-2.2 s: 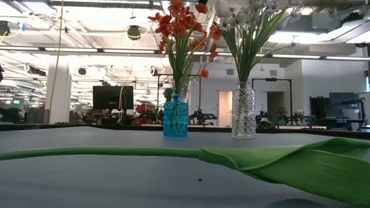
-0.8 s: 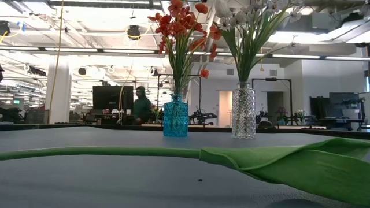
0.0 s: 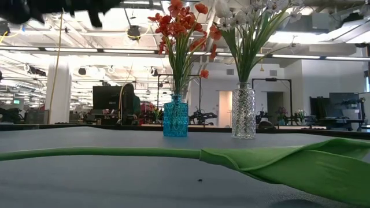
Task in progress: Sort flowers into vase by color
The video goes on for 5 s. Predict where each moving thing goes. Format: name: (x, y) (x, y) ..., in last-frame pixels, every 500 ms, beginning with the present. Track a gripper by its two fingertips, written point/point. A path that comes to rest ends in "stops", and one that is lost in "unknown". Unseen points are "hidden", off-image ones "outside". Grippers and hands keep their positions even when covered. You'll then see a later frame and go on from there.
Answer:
yellow tulip: (123, 1) (136, 21) (145, 29) (153, 37) (162, 44) (169, 55) (176, 70) (176, 72) (168, 72) (164, 71) (163, 70)
robot's left gripper: outside (143, 31)/(143, 31) (165, 43)/(165, 43) (167, 52)/(167, 52) (169, 55)/(169, 55) (175, 65)/(175, 65) (181, 83)/(181, 83) (181, 86)/(181, 85) (177, 85)/(179, 79) (150, 79)/(150, 75) (136, 43)/(128, 33)

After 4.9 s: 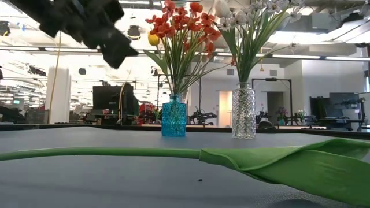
yellow tulip: (260, 162) (260, 162) (260, 162) (263, 169) (226, 107) (165, 34) (92, 1) (165, 1) (178, 1) (183, 1) (190, 4)
robot's left gripper: (137, 54)/(131, 45) (128, 27)/(114, 11) (145, 84)/(110, 65) (131, 190)/(87, 207) (125, 159)/(124, 160) (134, 36)/(134, 36) outside outside outside outside outside
robot's right gripper: outside outside outside outside outside outside outside/(271, 9) outside outside outside (189, 39)/(189, 40)

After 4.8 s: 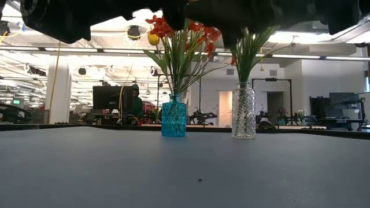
yellow tulip: (188, 2) (192, 7) (197, 11) (197, 15) (196, 14) (196, 14) (195, 15) (183, 13) (145, 2) (121, 9) (132, 32)
robot's left gripper: outside (229, 3)/outside (222, 7)/outside (216, 12)/(214, 3) (213, 17)/(212, 10) (207, 11)/(205, 4) (206, 14)/(206, 13) (193, 17)/(193, 17) (143, 1)/(143, 1) (128, 16)/(128, 16) (139, 38)/(139, 38)
robot's right gripper: (183, 12)/(183, 12) (197, 64)/(197, 64) (196, 71)/(196, 71) (196, 75)/(196, 76) (195, 76)/(195, 77) (195, 76)/(195, 76) (194, 75)/(194, 76) (198, 74)/(196, 78) (217, 65)/(212, 72) (215, 75)/(212, 79) (208, 68)/(206, 73)

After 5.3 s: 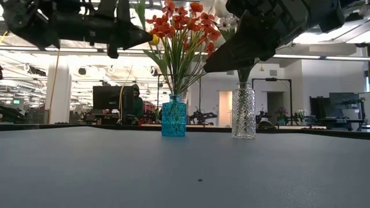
yellow tulip: (163, 70) (163, 70) (163, 70) (164, 70) (166, 70) (171, 71) (168, 70) (164, 70) stops
yellow tulip: (147, 32) (152, 34) (151, 42) (159, 48) (168, 57) (172, 70) (169, 68) stops
robot's left gripper: (153, 38)/(153, 38) (157, 39)/(157, 39) (157, 45)/(157, 45) (164, 47)/(164, 47) (173, 63)/(173, 63) (179, 78)/(179, 78) (170, 75)/(173, 72) (150, 66)/(152, 63) (136, 49)/(134, 43) (122, 68)/(120, 64) (105, 66)/(102, 62)
robot's right gripper: (207, 64)/(205, 71) (208, 66)/(206, 72) (208, 66)/(206, 72) (207, 67)/(205, 73) (207, 68)/(205, 74) (209, 69)/(207, 74) (210, 71)/(208, 76) (225, 67)/(221, 72) (254, 52)/(248, 59) (264, 75)/(262, 78) (278, 78)/(278, 78)

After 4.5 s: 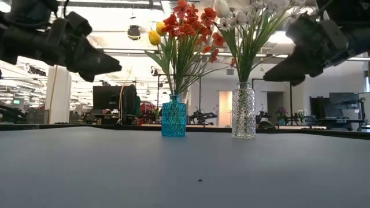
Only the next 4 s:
robot's left gripper: (122, 68)/(120, 64) (105, 66)/(102, 62) (97, 56)/(94, 52) stops
robot's right gripper: (264, 75)/(262, 78) (278, 78)/(278, 78) (282, 81)/(282, 82) (284, 88)/(283, 89) stops

